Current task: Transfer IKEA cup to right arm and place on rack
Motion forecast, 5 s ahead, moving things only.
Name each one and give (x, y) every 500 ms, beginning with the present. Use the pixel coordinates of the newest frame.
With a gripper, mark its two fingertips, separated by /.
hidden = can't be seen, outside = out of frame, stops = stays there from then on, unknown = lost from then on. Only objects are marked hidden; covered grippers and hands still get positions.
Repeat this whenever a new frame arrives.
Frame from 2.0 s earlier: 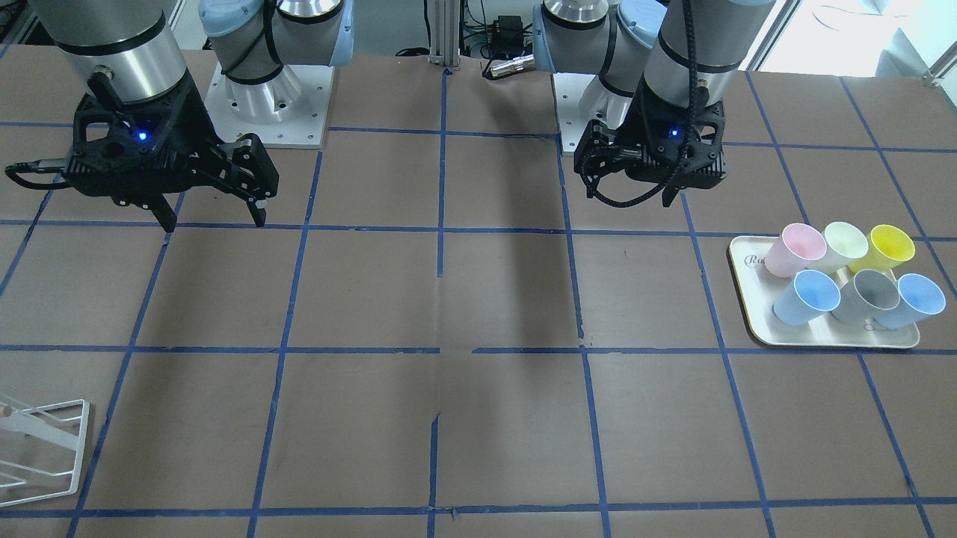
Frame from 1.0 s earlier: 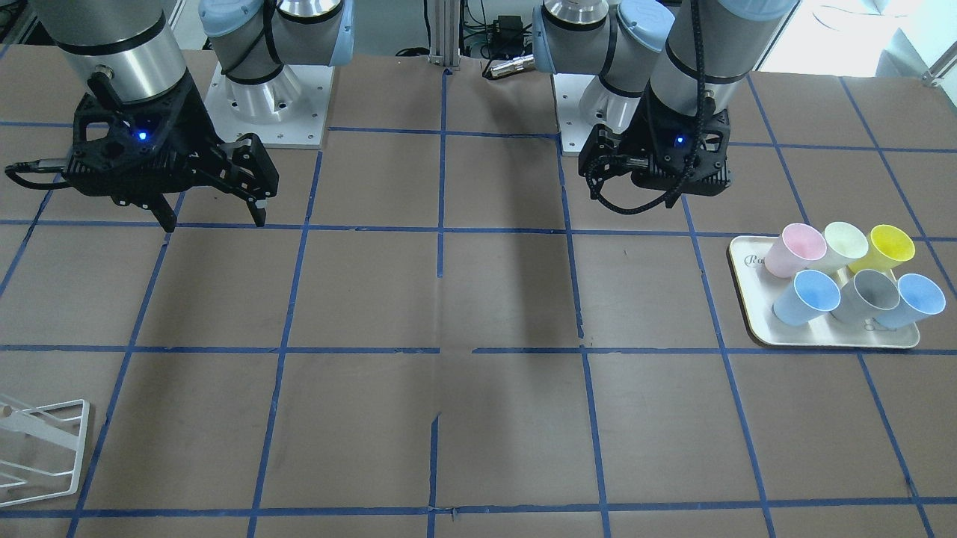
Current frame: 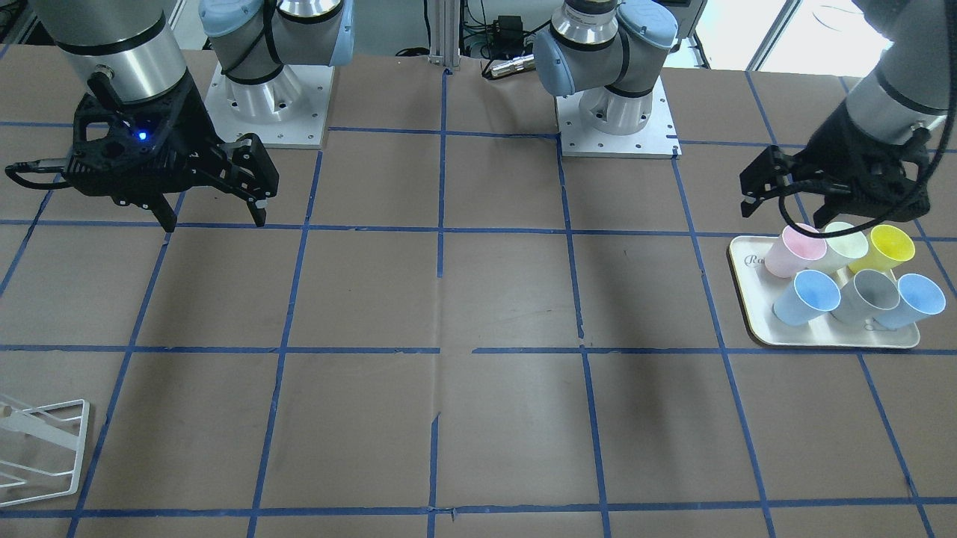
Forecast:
light blue cup: (806, 297) (806, 297) (806, 297) (806, 297) (805, 297) (804, 297) (791, 299) (751, 307) (711, 314) (646, 296) (547, 245)
robot's left gripper: (810, 223)/(744, 213) (872, 243)/(814, 226) (880, 282)/(830, 261) (875, 308)/(830, 287) (857, 321)/(817, 300) (843, 316)/(807, 295) (823, 307)/(821, 306) (848, 312)/(846, 312) (800, 324)/(798, 324) (639, 318)/(638, 318) (517, 267)/(515, 266)
robot's right gripper: (258, 219)/(176, 224) (258, 219)/(177, 223) (258, 218)/(177, 223) (259, 218)/(178, 224) (258, 218)/(176, 224) (256, 217)/(175, 223) (256, 218)/(175, 223) (257, 218)/(176, 224) (257, 218)/(175, 225) (253, 215)/(170, 226) (238, 210)/(153, 232)

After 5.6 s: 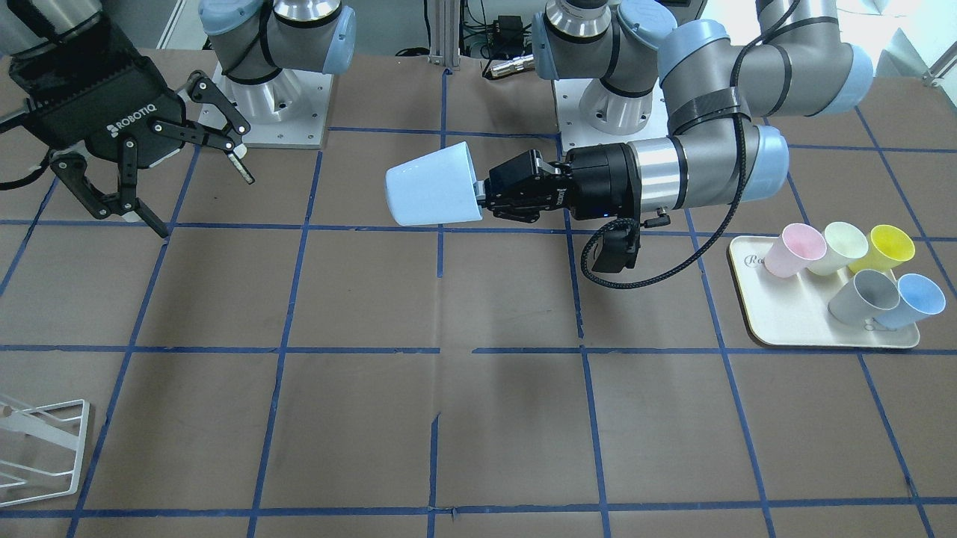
light blue cup: (434, 187) (423, 151) (413, 115) (405, 90) (401, 79) (397, 69) (393, 59) (391, 51) (387, 46) (381, 49) (374, 52)
robot's left gripper: (447, 196)/(447, 196) (440, 146)/(440, 145) (427, 120)/(427, 119) (416, 107)/(416, 105) (411, 89)/(411, 88) (411, 88)/(410, 87) (410, 83)/(410, 82) (406, 75)/(406, 73) (403, 70)/(403, 69) (404, 78)/(402, 51) (421, 96)/(415, 33)
robot's right gripper: (247, 179)/(169, 227) (291, 81)/(225, 151) (323, 25)/(283, 92) (338, 26)/(315, 91) (350, 18)/(335, 83) (361, 13)/(351, 80) (370, 21)/(362, 88) (383, 19)/(377, 84) (389, 24)/(385, 75) (389, 23)/(385, 72) (383, 29)/(379, 79)

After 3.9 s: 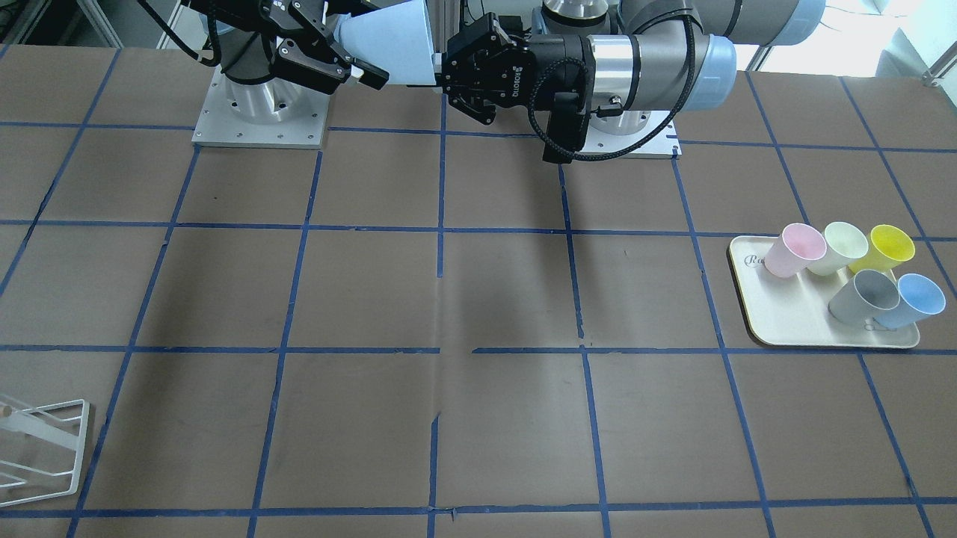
light blue cup: (389, 45) (382, 48) (376, 51) (354, 63) (239, 124) (141, 176) hidden hidden hidden hidden hidden
robot's left gripper: (403, 72)/(403, 70) (403, 73)/(402, 56) (415, 92)/(411, 35) (434, 111)/(422, 55) (492, 162)/(464, 125) (578, 204)/(531, 188) (661, 218)/(600, 216) (675, 213)/(608, 212) stops
robot's right gripper: (387, 22)/(383, 77) (389, 23)/(385, 73) (387, 25)/(383, 74) (363, 42)/(356, 92) (269, 85)/(250, 135) (136, 167)/(104, 212) (6, 238)/outside outside outside outside outside

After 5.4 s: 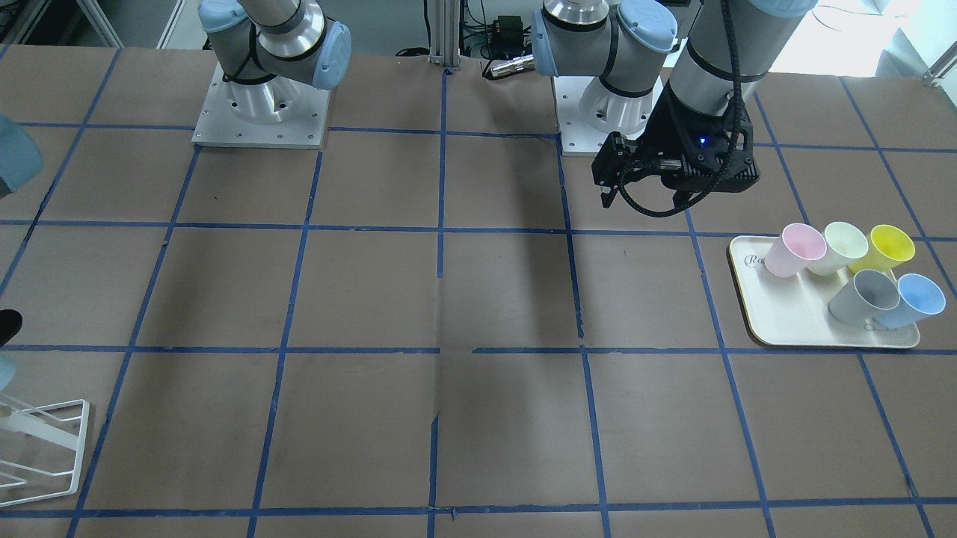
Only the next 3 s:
light blue cup: (0, 372) (8, 379) (16, 386) stops
robot's right gripper: outside outside outside (111, 290)/(14, 336) (229, 248)/(139, 262) (236, 228)/(154, 223) (227, 219)/(149, 209)

